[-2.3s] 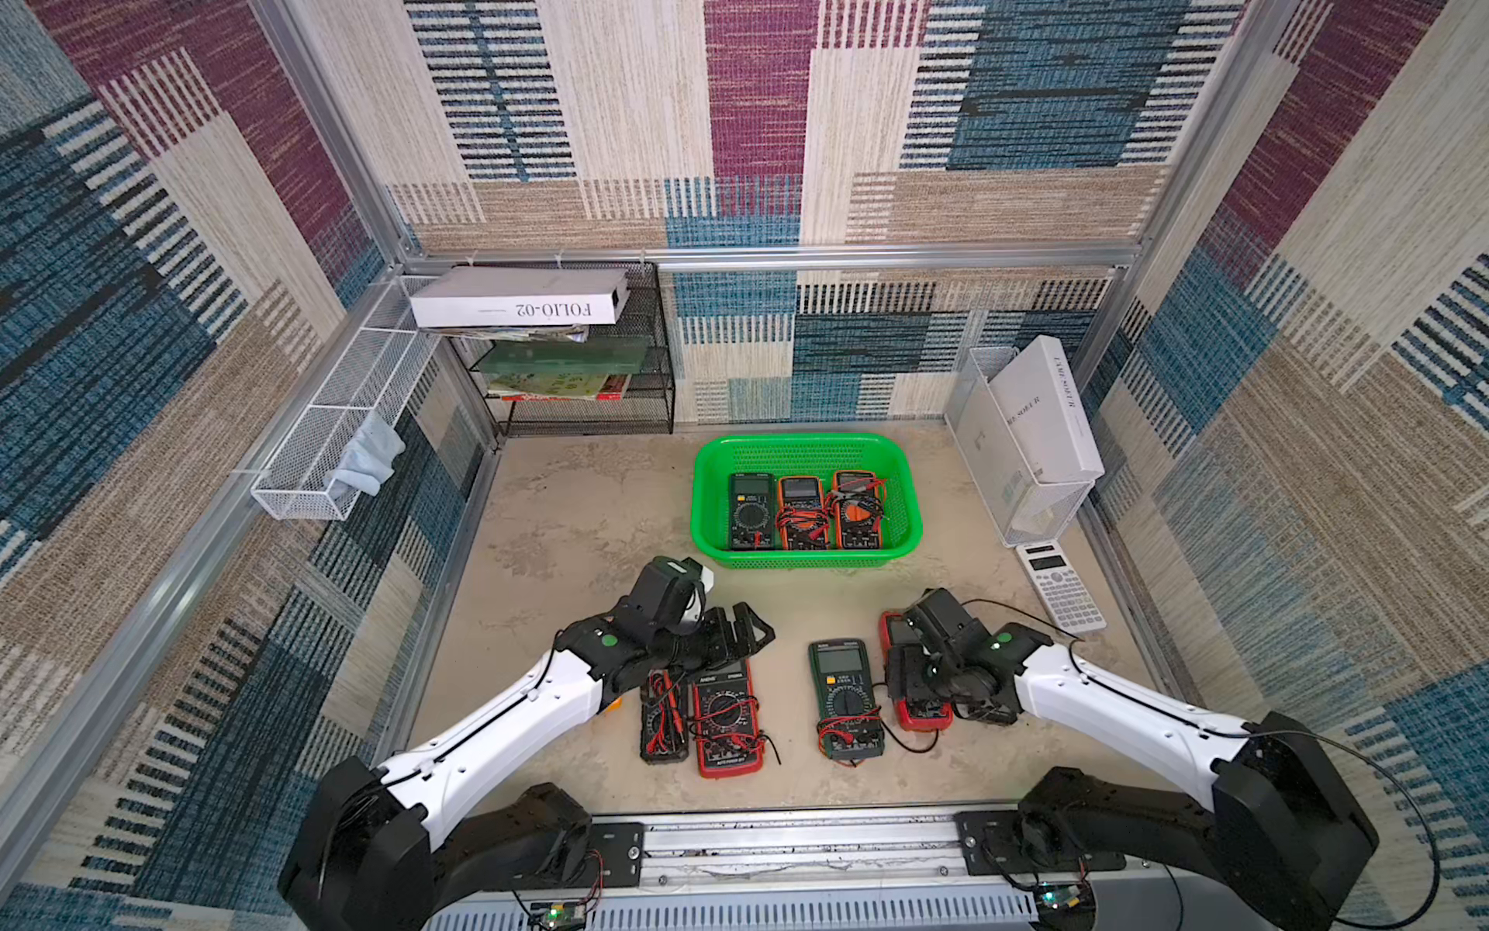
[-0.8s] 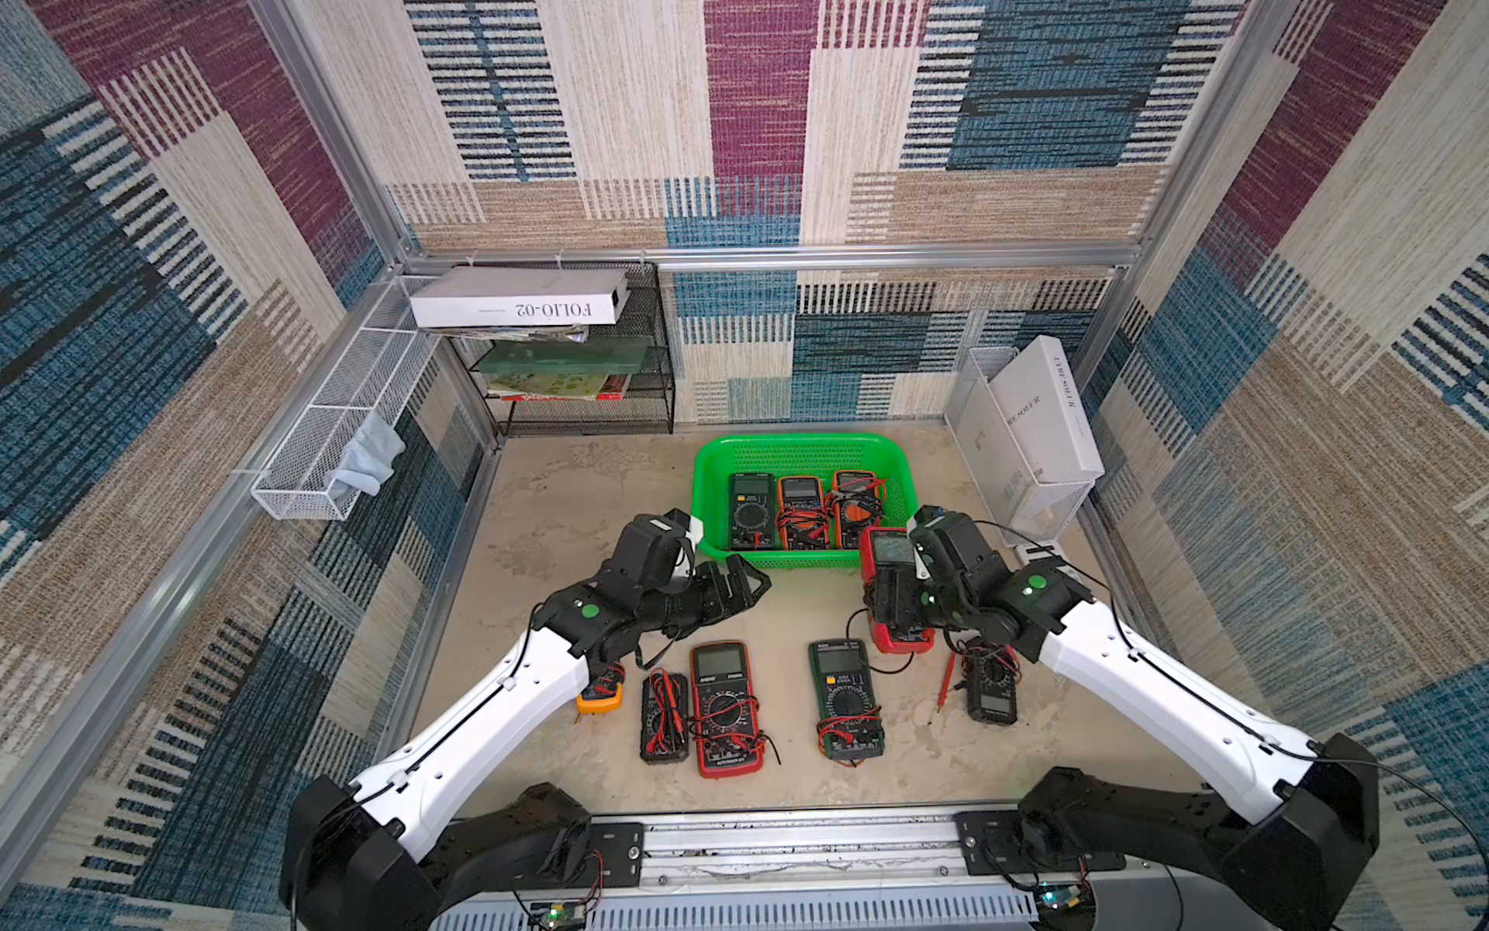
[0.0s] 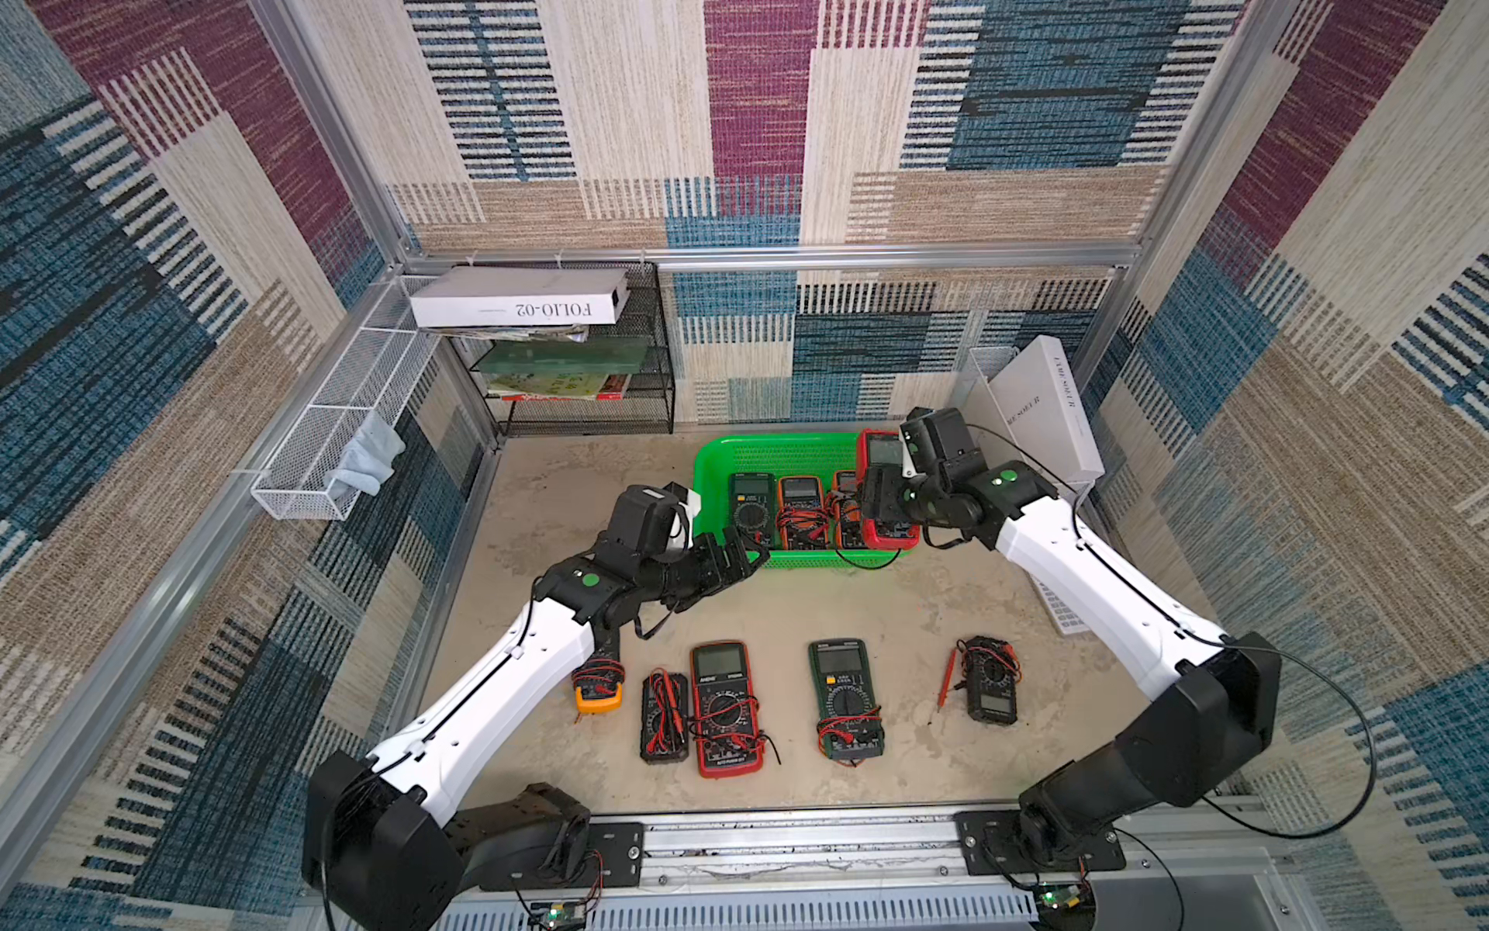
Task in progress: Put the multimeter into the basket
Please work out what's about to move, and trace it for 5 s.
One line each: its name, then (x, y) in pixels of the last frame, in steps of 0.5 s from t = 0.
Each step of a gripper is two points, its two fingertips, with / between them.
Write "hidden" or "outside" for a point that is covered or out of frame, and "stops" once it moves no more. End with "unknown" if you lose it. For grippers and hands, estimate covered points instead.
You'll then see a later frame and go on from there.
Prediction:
red multimeter: (886, 489) (870, 456) (861, 465) (864, 488) (867, 498) stops
robot's left gripper: (720, 579)/(767, 554) (731, 565)/(775, 537) (731, 558)/(773, 529) (733, 561)/(773, 532) (731, 561)/(771, 532) (728, 563)/(767, 533) (721, 584)/(761, 554) (707, 609)/(747, 577) (707, 630)/(746, 597) (707, 648)/(744, 615) (705, 656)/(741, 623)
robot's right gripper: (859, 493)/(910, 499) (848, 459)/(896, 463) (840, 470)/(887, 469) (842, 499)/(887, 496) (842, 500)/(896, 498) (845, 493)/(901, 491) (842, 491)/(899, 490) (823, 547)/(881, 544) (842, 628)/(901, 626) (828, 667)/(888, 661) (816, 683)/(876, 675)

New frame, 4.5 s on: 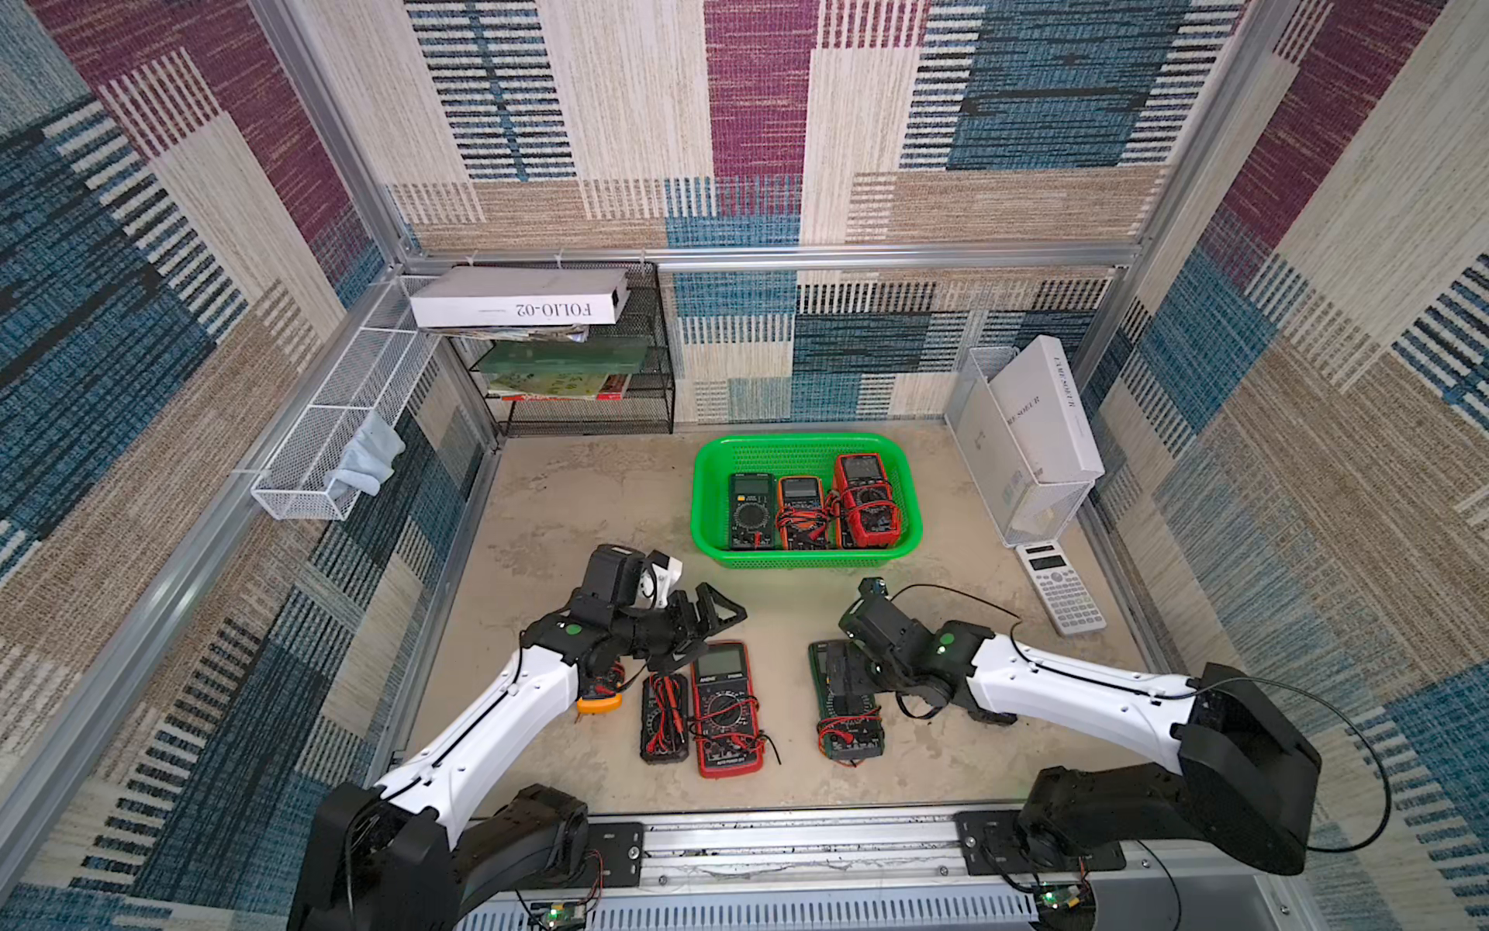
dark green multimeter: (845, 698) (845, 698) (845, 700) (841, 702) (834, 690) (829, 658) (835, 598) (825, 526) (820, 489) stops
robot's left gripper: (707, 648)/(744, 615) (705, 656)/(741, 623) (705, 657)/(741, 624) (706, 658)/(742, 624) (710, 647)/(746, 614) (714, 608)/(749, 576) (717, 570)/(750, 539) (711, 558)/(743, 526) (707, 559)/(738, 526) stops
robot's right gripper: (828, 667)/(888, 661) (816, 683)/(876, 675) (809, 694)/(869, 683) (807, 692)/(860, 682) (802, 680)/(855, 671) (797, 646)/(851, 637) (804, 583)/(859, 579) (794, 510)/(848, 509) (794, 468)/(849, 471) (787, 459)/(839, 460) (783, 467)/(832, 466)

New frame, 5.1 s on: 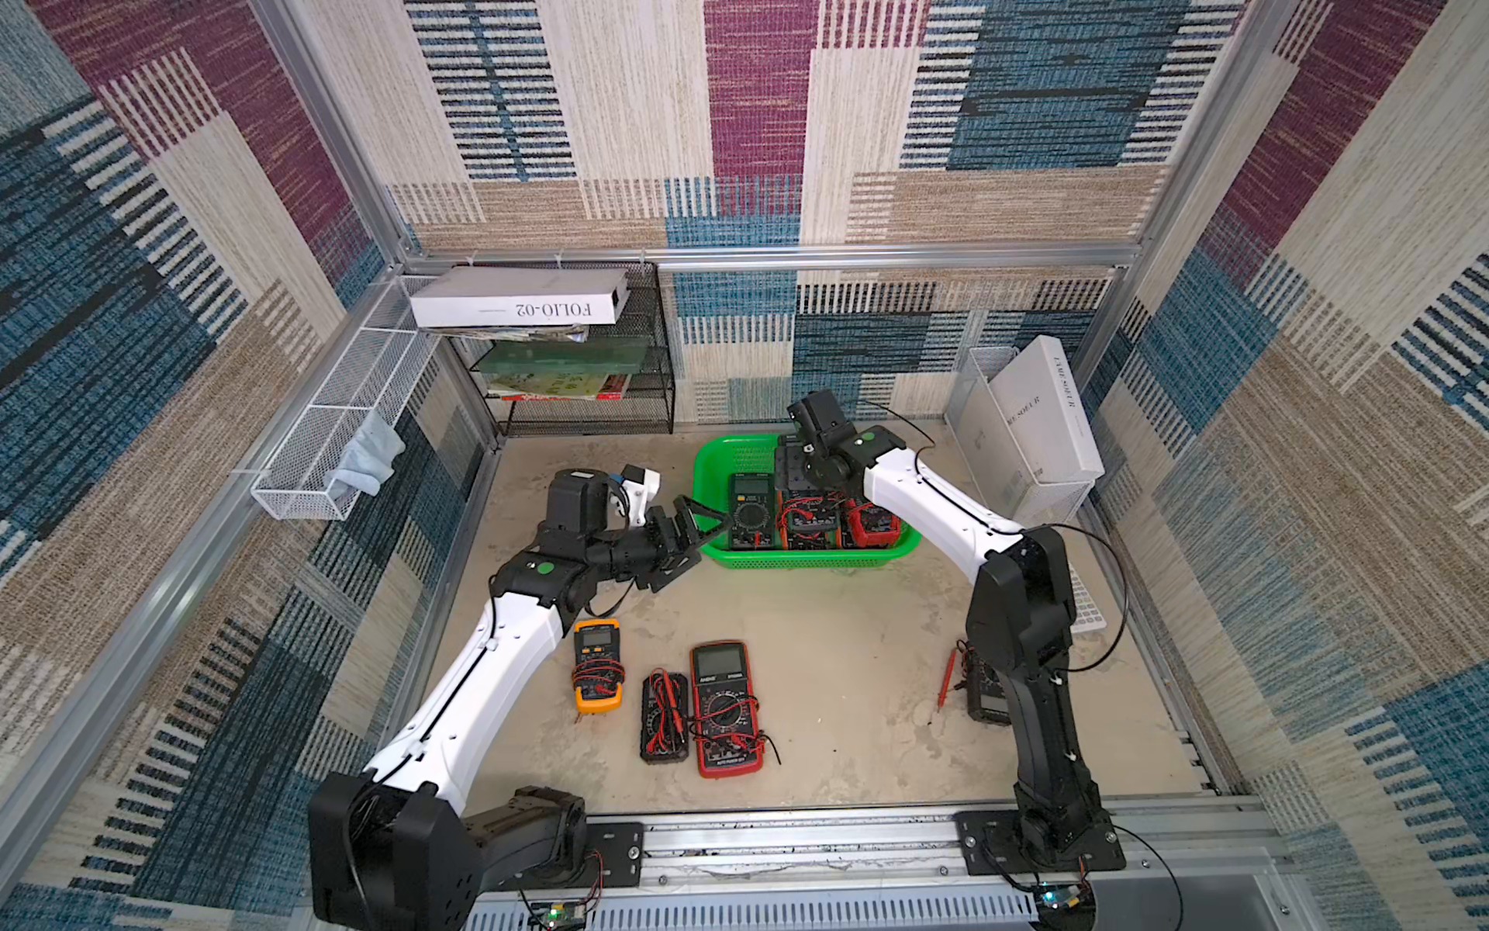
robot's left gripper: (699, 556)/(730, 521) (698, 556)/(728, 521) (695, 560)/(726, 526) (687, 583)/(721, 549) (671, 625)/(712, 594) (661, 649)/(706, 619) (663, 666)/(713, 640) (668, 673)/(726, 654) (680, 672)/(743, 659) (688, 675)/(753, 663) (691, 682)/(754, 670)
robot's right gripper: (781, 470)/(830, 470) (785, 487)/(833, 486) (781, 488)/(834, 486) (758, 480)/(815, 476) (753, 550)/(811, 541) (764, 633)/(822, 620) (768, 676)/(825, 661) (783, 683)/(839, 670) (789, 688)/(845, 677) (800, 690)/(856, 682) (804, 689)/(860, 682)

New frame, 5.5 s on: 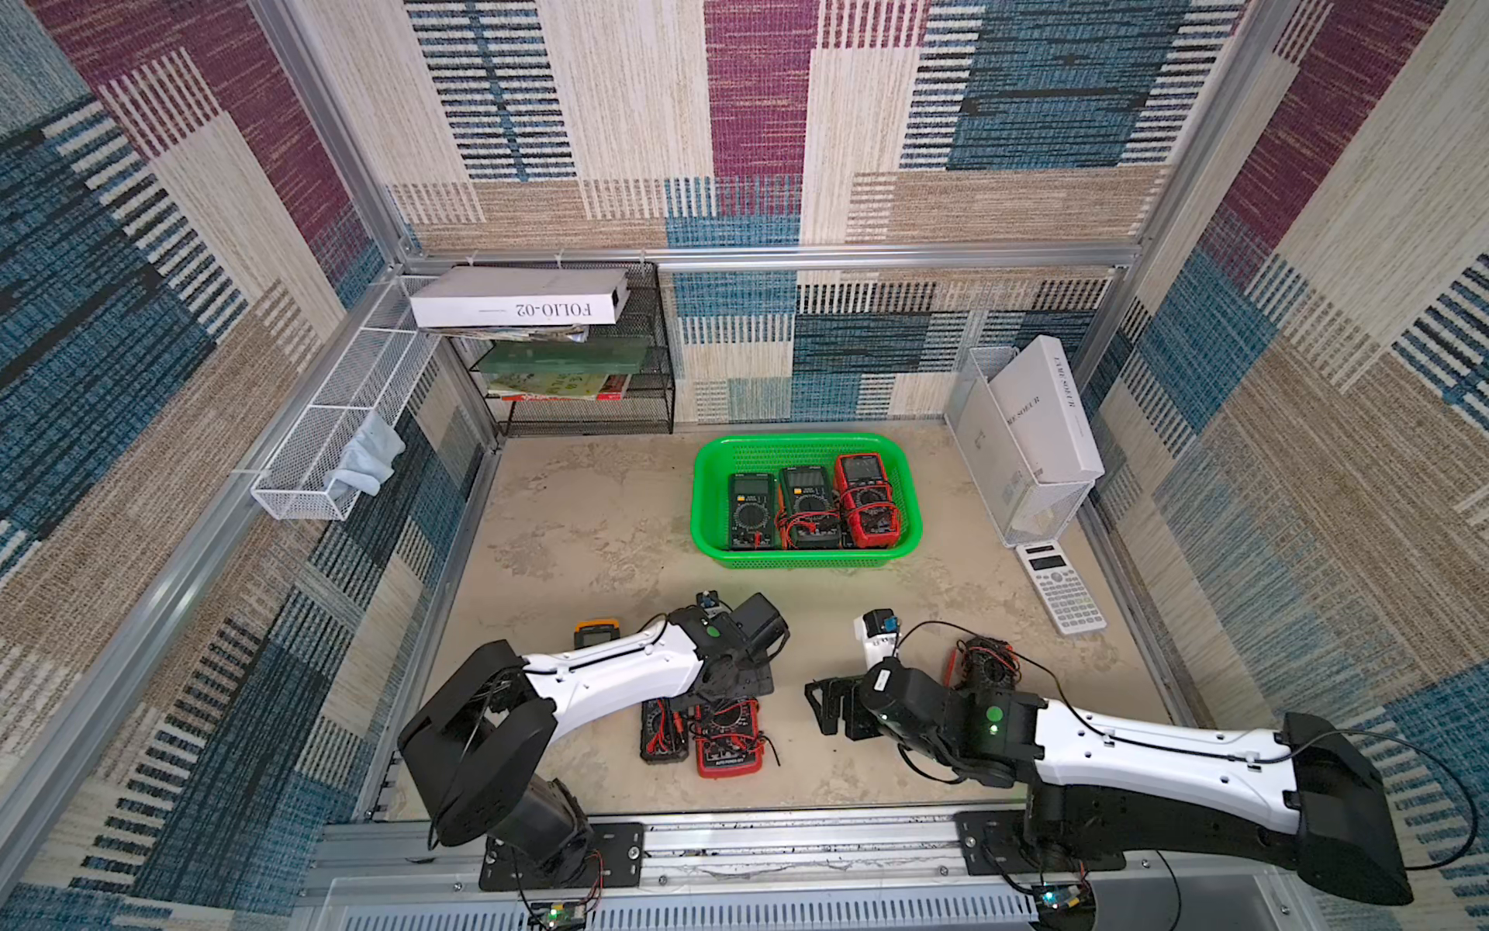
large red multimeter: (726, 708) (726, 708) (732, 698) (743, 663) (745, 607) (742, 545) (751, 503) (754, 498) (751, 507) stops
robot's left gripper: (692, 690)/(754, 678) (697, 693)/(755, 684) (708, 682)/(764, 674) (716, 642)/(775, 635) (715, 584)/(775, 576) (714, 523)/(772, 514) (723, 473)/(780, 470) (733, 465)/(785, 469) (730, 488)/(780, 491) stops
robot's right gripper: (807, 690)/(864, 683) (810, 690)/(866, 683) (804, 695)/(859, 685) (794, 685)/(847, 674) (789, 664)/(841, 656) (801, 606)/(852, 606) (804, 577)/(857, 581) (811, 584)/(863, 589) (819, 592)/(872, 598) stops

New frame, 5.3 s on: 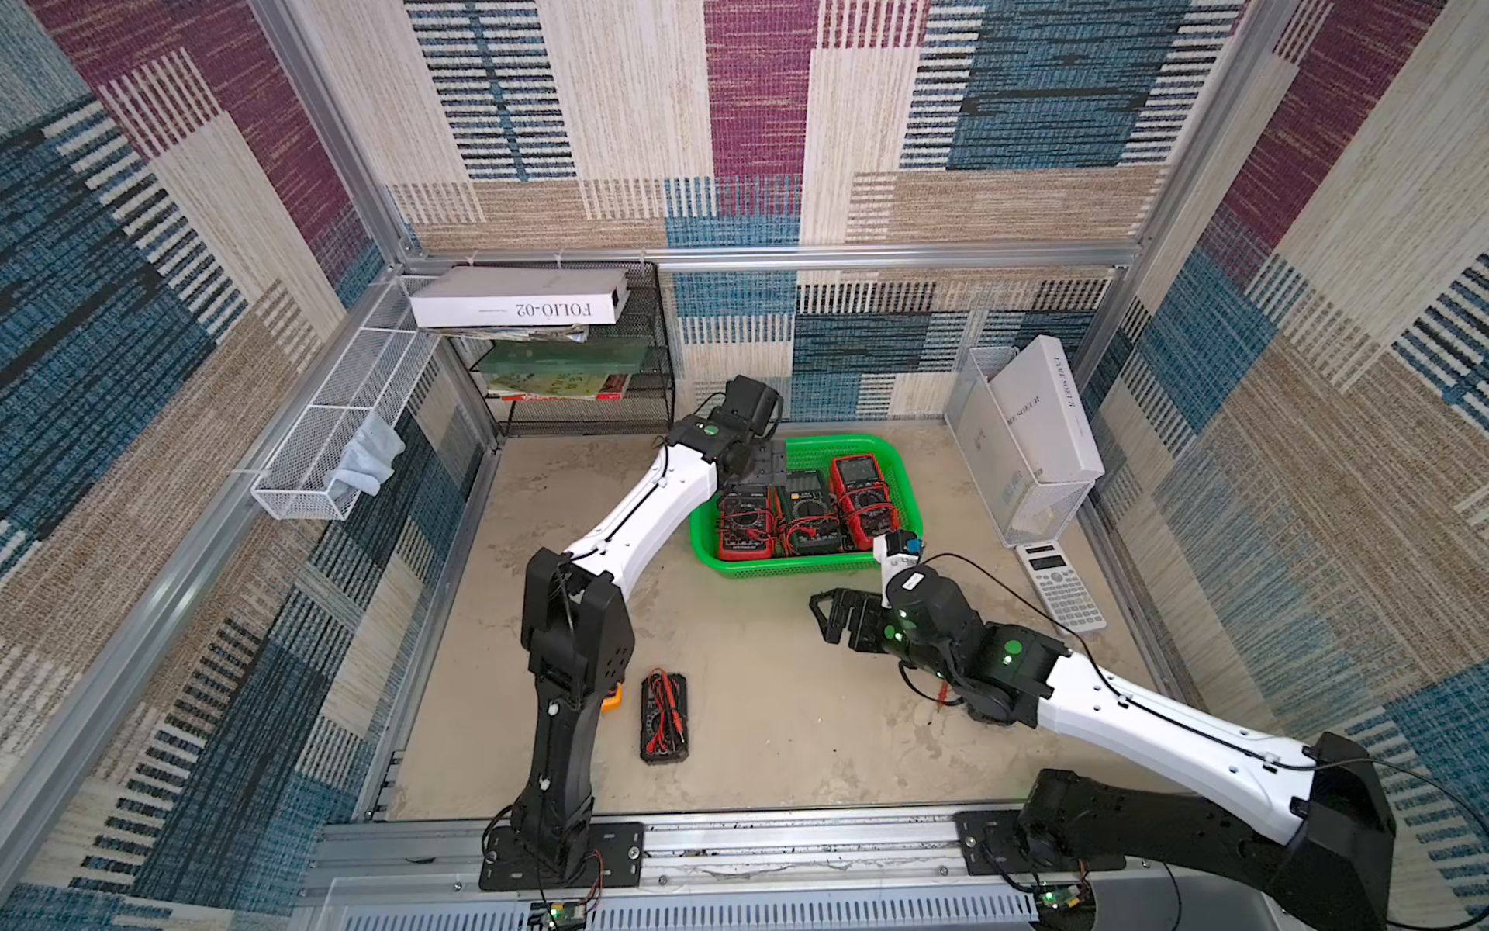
robot's left gripper: (714, 466)/(773, 466) (691, 511)/(753, 508) (667, 580)/(730, 571) (651, 636)/(713, 620) (640, 685)/(702, 664) (620, 719)/(684, 695) (616, 734)/(680, 710) (621, 740)/(685, 718) (629, 741)/(693, 722) (633, 744)/(698, 729) (640, 747)/(694, 736)
robot's right gripper: (812, 601)/(865, 607) (808, 610)/(861, 615) (796, 625)/(849, 626) (788, 640)/(840, 639) (783, 649)/(834, 642) (774, 652)/(824, 644) stops

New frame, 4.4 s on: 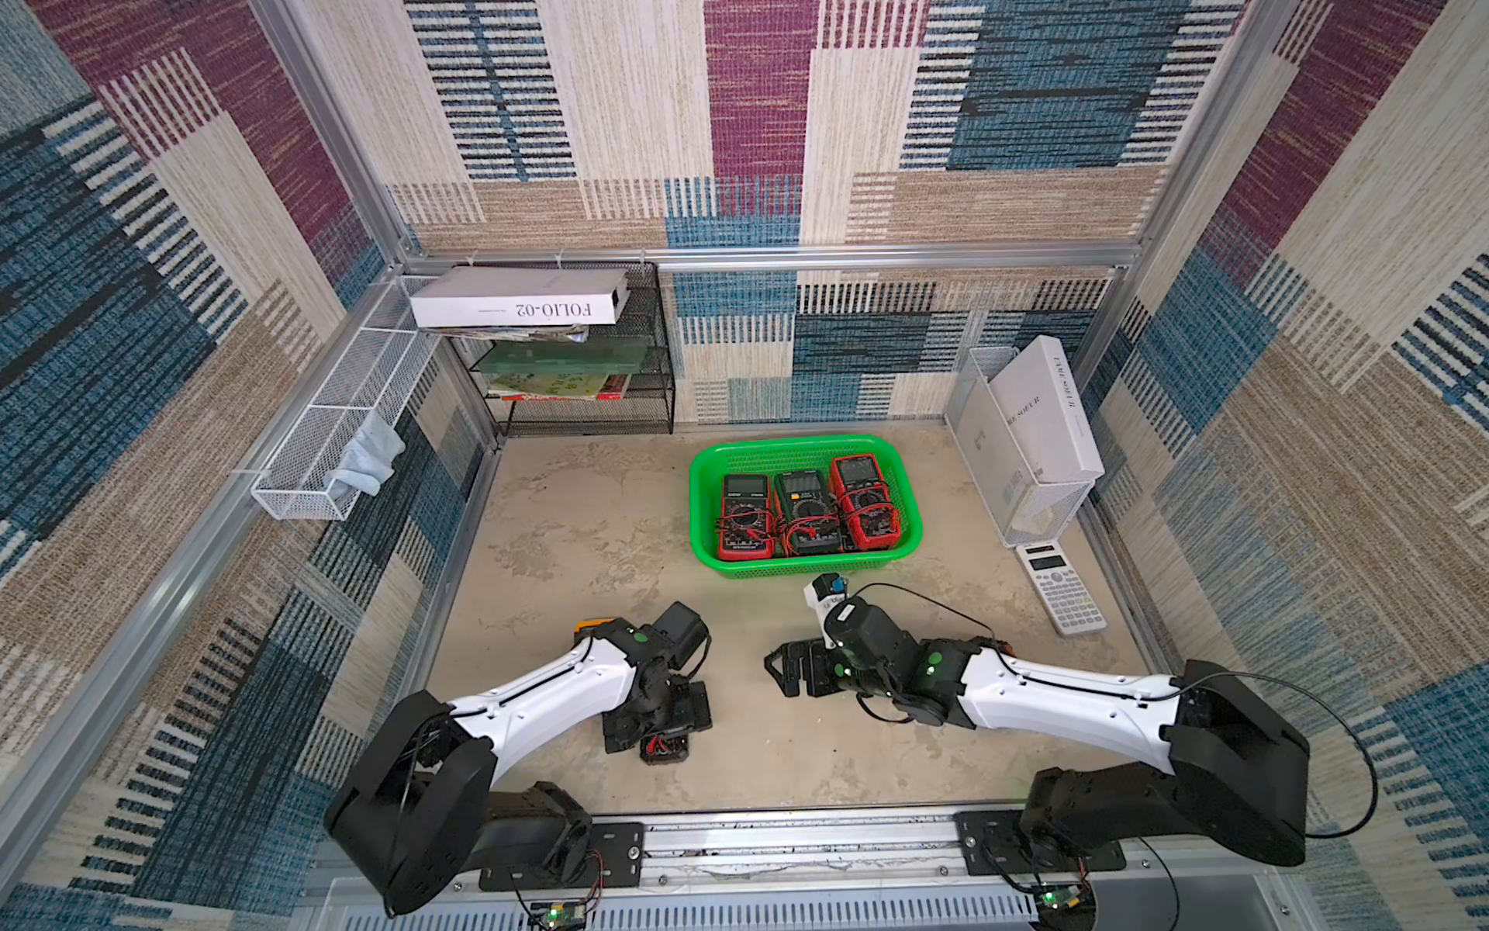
small black multimeter: (665, 717) (665, 717) (665, 717) (665, 717) (665, 717) (675, 703) (684, 663) (700, 612) (725, 551) (747, 504) (755, 491)
robot's left gripper: (633, 744)/(698, 727) (638, 746)/(697, 734) (644, 747)/(688, 739) (643, 747)/(688, 738) (646, 743)/(690, 732) (655, 724)/(699, 712) (664, 683)/(709, 672) (680, 630)/(725, 624) (698, 563)/(743, 562) (720, 512)/(763, 513) (729, 507)/(769, 509)
robot's right gripper: (766, 661)/(817, 652) (767, 656)/(819, 647) (769, 657)/(820, 648) (771, 656)/(822, 647) (779, 652)/(831, 644) (781, 646)/(832, 638) (782, 639)/(832, 633) (792, 629)/(842, 625) (804, 618)/(855, 618) (816, 610)/(866, 615) (821, 603)/(868, 613)

